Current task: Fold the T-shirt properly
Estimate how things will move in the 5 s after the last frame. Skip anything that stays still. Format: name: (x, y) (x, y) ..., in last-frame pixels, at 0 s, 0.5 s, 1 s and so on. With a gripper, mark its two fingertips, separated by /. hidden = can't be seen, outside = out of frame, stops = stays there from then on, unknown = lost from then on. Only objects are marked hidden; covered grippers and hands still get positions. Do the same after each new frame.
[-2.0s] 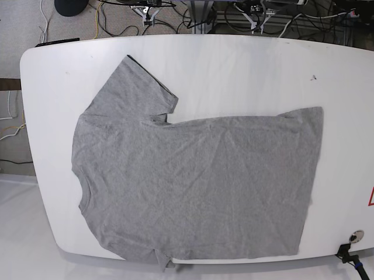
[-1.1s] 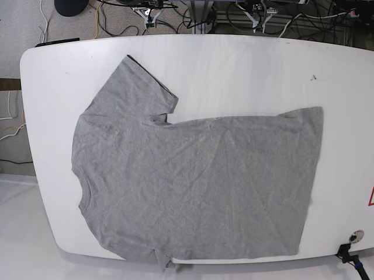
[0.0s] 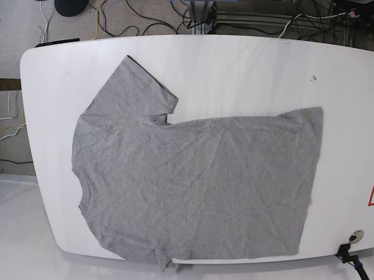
robot's left gripper: outside outside (291, 33)/(291, 33) (310, 60)/(310, 60) (312, 65)/(312, 65) (310, 68)/(310, 68) (312, 83)/(312, 83) (327, 101)/(317, 98) (319, 105)/(305, 101) (316, 109)/(296, 104) (321, 122)/(302, 119)
robot's right gripper: outside outside outside (109, 14)/(109, 14) (99, 29)/(99, 29) (94, 52)/(94, 52) (108, 76)/(98, 77) (100, 83)/(90, 83) (118, 73)/(109, 73) (122, 74)/(120, 74) (128, 78)/(115, 78)

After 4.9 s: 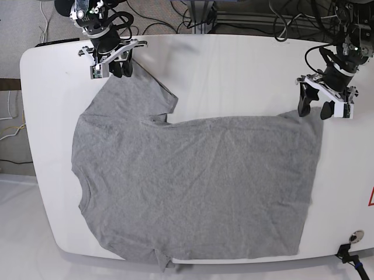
robot's left gripper: (321, 120)/(302, 117) (330, 123)/(313, 121) (311, 141)/(294, 138) (310, 135)/(293, 133) (310, 136)/(293, 134) (310, 136)/(293, 134) (310, 135)/(293, 133) (305, 132)/(289, 130) (322, 138)/(303, 137) (332, 133)/(309, 132) (350, 129)/(328, 131)
robot's right gripper: (125, 78)/(118, 78) (135, 77)/(123, 76) (137, 78)/(126, 77) (136, 79)/(124, 78) (132, 90)/(120, 89) (134, 104)/(126, 104) (127, 103)/(127, 103) (125, 108)/(124, 108) (120, 110)/(109, 108) (110, 89)/(97, 84) (114, 63)/(101, 57)

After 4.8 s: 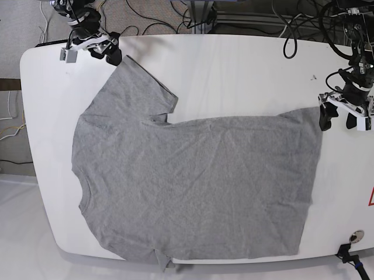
grey T-shirt: (189, 176) (189, 176) (189, 176) (189, 176) (189, 176) (189, 177) (189, 178) (190, 177) (193, 171) (195, 154) (195, 141)
robot's left gripper: (347, 130)/(324, 131) (350, 129)/(327, 131) (350, 125)/(328, 127) (344, 117)/(324, 121) (330, 124)/(311, 129) (316, 123)/(298, 129) (298, 124)/(290, 125) (296, 126)/(295, 127) (301, 122)/(300, 122) (301, 97)/(300, 96) (293, 58)/(291, 58)
robot's right gripper: (113, 68)/(100, 62) (125, 62)/(112, 56) (127, 71)/(116, 65) (131, 81)/(119, 75) (136, 80)/(125, 74) (136, 79)/(125, 74) (135, 87)/(125, 82) (130, 83)/(130, 83) (129, 79)/(129, 78) (129, 60)/(129, 59) (128, 31)/(127, 31)

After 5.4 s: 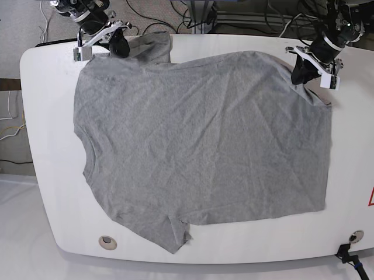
grey T-shirt: (195, 138) (196, 151) (196, 157) (196, 164) (197, 167) stops
robot's left gripper: (297, 86)/(296, 86) (304, 120)/(302, 119) (308, 140)/(307, 140) (319, 148)/(317, 148) (318, 154)/(316, 154) (321, 172)/(319, 172) (324, 168)/(306, 166) (334, 152)/(310, 145) (329, 135)/(305, 127) (334, 134)/(310, 128) (334, 134)/(310, 128)
robot's right gripper: (122, 58)/(122, 58) (118, 103)/(117, 103) (113, 128)/(113, 128) (123, 149)/(123, 149) (130, 162)/(130, 162) (125, 171)/(124, 171) (124, 166)/(120, 166) (124, 147)/(100, 155) (103, 110)/(77, 117) (106, 107)/(82, 112) (98, 110)/(94, 110)

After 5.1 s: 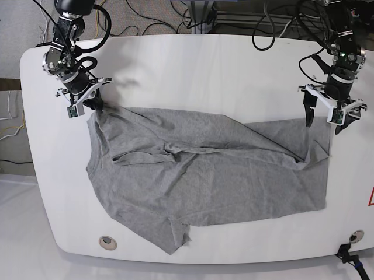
grey T-shirt: (197, 167) (197, 167) (197, 167) (201, 156) (205, 145) (205, 131) (205, 117) stops
robot's left gripper: (334, 134)/(310, 128) (339, 129)/(317, 127) (335, 126)/(314, 126) (324, 127)/(323, 127) (335, 109)/(334, 109) (331, 74)/(329, 73) (328, 66)/(327, 66) (336, 68)/(321, 61) (348, 109)/(332, 103) (345, 151)/(328, 147) (344, 163)/(328, 161)
robot's right gripper: (97, 110)/(96, 110) (97, 110)/(96, 110) (97, 110)/(96, 110) (97, 110)/(96, 110) (90, 95)/(88, 95) (85, 65)/(84, 66) (86, 57)/(85, 58) (90, 61)/(79, 65) (81, 95)/(68, 100) (102, 142)/(89, 145) (105, 174)/(94, 175)

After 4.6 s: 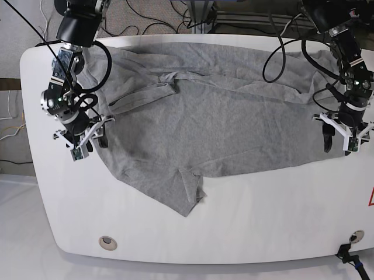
grey T-shirt: (205, 114) (205, 114) (205, 114) (205, 114) (205, 114) (205, 114) (205, 114) (205, 113) (204, 112) (204, 108) (202, 101)
robot's left gripper: (344, 154)/(327, 151) (347, 163)/(331, 162) (354, 159)/(341, 160) (359, 161)/(345, 162) (363, 153)/(350, 156) (349, 151)/(337, 154) (341, 153)/(329, 157) (335, 155)/(329, 157) (330, 155)/(330, 155) (336, 152)/(336, 152) (342, 148)/(342, 148)
robot's right gripper: (102, 149)/(89, 152) (107, 174)/(96, 174) (109, 169)/(98, 169) (114, 167)/(104, 166) (127, 162)/(116, 163) (128, 163)/(117, 163) (126, 162)/(116, 163) (123, 162)/(118, 162) (119, 161)/(118, 161) (107, 162)/(106, 162) (97, 146)/(96, 147)

